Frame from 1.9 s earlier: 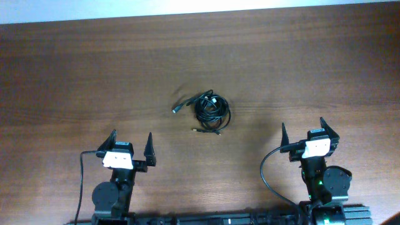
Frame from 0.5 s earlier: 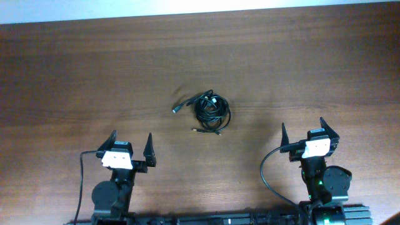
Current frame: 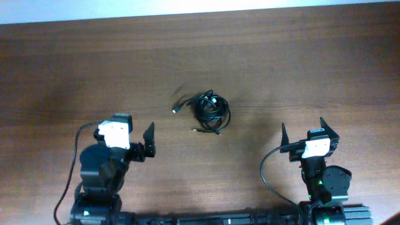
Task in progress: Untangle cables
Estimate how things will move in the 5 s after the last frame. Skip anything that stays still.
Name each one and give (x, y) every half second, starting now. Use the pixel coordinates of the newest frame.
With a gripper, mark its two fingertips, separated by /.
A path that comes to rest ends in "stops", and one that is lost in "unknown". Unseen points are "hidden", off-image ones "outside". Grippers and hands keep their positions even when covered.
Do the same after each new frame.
robot's left gripper: (119, 121)/(152, 124) (126, 124)/(158, 126) (157, 114)/(160, 115) (166, 113)/(188, 119) (167, 108)/(189, 115) (172, 105)/(193, 111) (172, 107)/(194, 113) (195, 109)/(213, 112) (185, 116)/(204, 116) (199, 109)/(210, 107) (203, 108)/(204, 108)

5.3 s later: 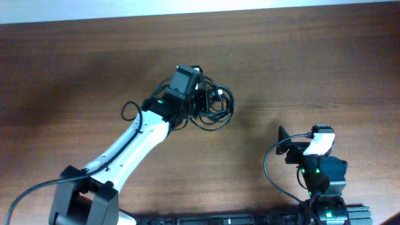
thick black cable with large plug: (214, 102) (239, 113) (242, 113) (238, 111) (223, 106) (165, 93) (206, 106) (212, 104) (215, 95) (223, 95) (220, 101)
thin black cable with gold tip: (214, 110) (235, 121) (239, 120) (238, 120) (230, 119) (154, 106) (194, 116) (203, 116) (210, 114) (222, 125) (235, 138)
short black cable with silver plug: (217, 106) (239, 117) (242, 116) (242, 116) (236, 117) (170, 98) (211, 108) (214, 109) (210, 112) (217, 125) (229, 136)
robot's left gripper: (204, 100)/(204, 100) (226, 106)/(226, 106) (223, 109)/(235, 115) (235, 117)/(247, 125) (175, 94)/(175, 94) (161, 69)/(164, 71) (157, 114)/(177, 109) (185, 114)/(185, 114) (193, 79)/(193, 79) (198, 59)/(198, 59) (183, 39)/(183, 39)
robot's right gripper: (281, 126)/(311, 127) (262, 115)/(280, 109) (255, 121)/(255, 121) (250, 105)/(250, 105) (268, 116)/(268, 116) (276, 103)/(284, 105) (270, 109)/(282, 111) (270, 111)/(282, 113) (258, 109)/(271, 107) (250, 121)/(261, 121) (244, 127)/(257, 126)

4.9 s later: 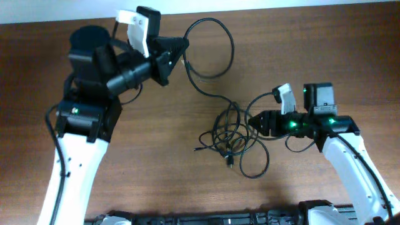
thick black cable with large plug: (224, 100) (206, 106) (231, 89) (256, 72) (265, 67) (300, 86) (341, 105) stops
thin black cable with gold tip: (234, 137) (238, 139) (230, 123) (223, 106) (222, 94) (216, 92) (214, 86) (244, 76) (345, 106) stops
short black cable with silver plug: (229, 136) (227, 135) (219, 124) (210, 114) (206, 109) (201, 108) (192, 108) (187, 108) (200, 104) (200, 104) (231, 101)
robot's left gripper: (187, 42)/(187, 42) (143, 49)/(143, 49) (55, 64)/(55, 64) (181, 67)/(204, 70) (231, 71)/(248, 61) (148, 71)/(148, 71) (238, 74)/(238, 74) (210, 55)/(215, 63) (152, 89)/(174, 87) (93, 128)/(119, 110) (92, 128)/(118, 110)
robot's right gripper: (249, 122)/(261, 122) (259, 135)/(260, 135) (393, 42)/(393, 43) (311, 37)/(311, 37) (297, 41)/(297, 41) outside (314, 61)/(338, 69) (244, 67)/(244, 67) (325, 49)/(350, 55) (183, 101)/(195, 85) (181, 115)/(181, 115)

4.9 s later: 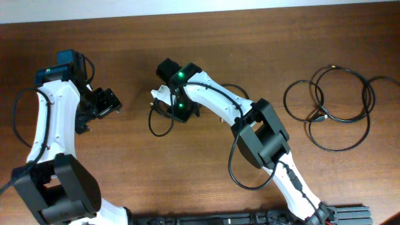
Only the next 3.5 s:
short black cable with silver plug: (200, 104) (354, 92) (357, 92) stops
robot's left gripper: (92, 128)/(118, 110) (134, 96)/(162, 89) (106, 120)/(142, 115) (106, 144)/(139, 136) (106, 145)/(139, 137) (106, 145)/(140, 137) (100, 125)/(135, 125) (117, 130)/(150, 133)
robot's right gripper: (177, 119)/(180, 114) (334, 37)/(352, 41) (325, 87)/(345, 90) (308, 117)/(345, 122) (284, 115)/(320, 107) (275, 125)/(308, 119) stops

